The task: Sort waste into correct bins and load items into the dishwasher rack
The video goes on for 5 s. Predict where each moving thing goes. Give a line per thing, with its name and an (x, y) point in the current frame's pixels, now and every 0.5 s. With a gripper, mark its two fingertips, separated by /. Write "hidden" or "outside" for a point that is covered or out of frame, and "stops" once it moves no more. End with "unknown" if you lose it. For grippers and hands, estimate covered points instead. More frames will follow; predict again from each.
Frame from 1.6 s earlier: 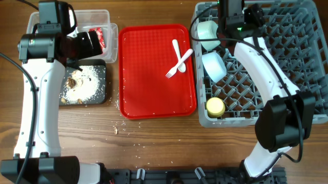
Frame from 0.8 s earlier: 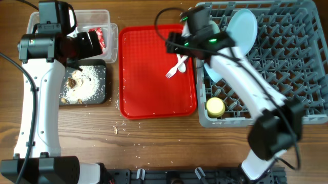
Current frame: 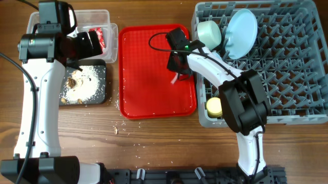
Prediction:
white plastic fork: (181, 69) (214, 77) (239, 83) (235, 83) (236, 81) (236, 81) (236, 81) (236, 81) (236, 81) hidden hidden
white plastic spoon: hidden hidden (177, 60) (177, 60) (177, 60) (177, 60) (178, 60) (178, 58) (178, 57) (175, 57) (217, 66)
robot's right gripper: (177, 68)/(179, 68) (175, 61)/(176, 61) (250, 72)/(251, 73) (240, 69)/(248, 75) (201, 48)/(219, 50) (165, 57)/(179, 55) (165, 64)/(178, 61) (170, 66)/(180, 65) (172, 55)/(180, 53) (174, 59)/(176, 59) (177, 51)/(178, 51)

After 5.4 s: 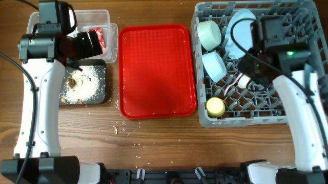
white plastic spoon: (251, 73) (243, 77) (245, 76) stops
robot's left gripper: (68, 52)/(97, 45) (67, 52)/(97, 45) (68, 52)/(97, 45) (68, 52)/(97, 45) (68, 52)/(97, 45) (68, 52)/(97, 45) (66, 50)/(96, 43) (84, 81)/(112, 83) (86, 94)/(114, 96) (88, 97)/(114, 98) (88, 97)/(114, 98)
robot's right gripper: (251, 71)/(252, 72) (241, 74)/(247, 79) (236, 66)/(266, 71) (253, 72)/(285, 77) (239, 91)/(263, 94) stops

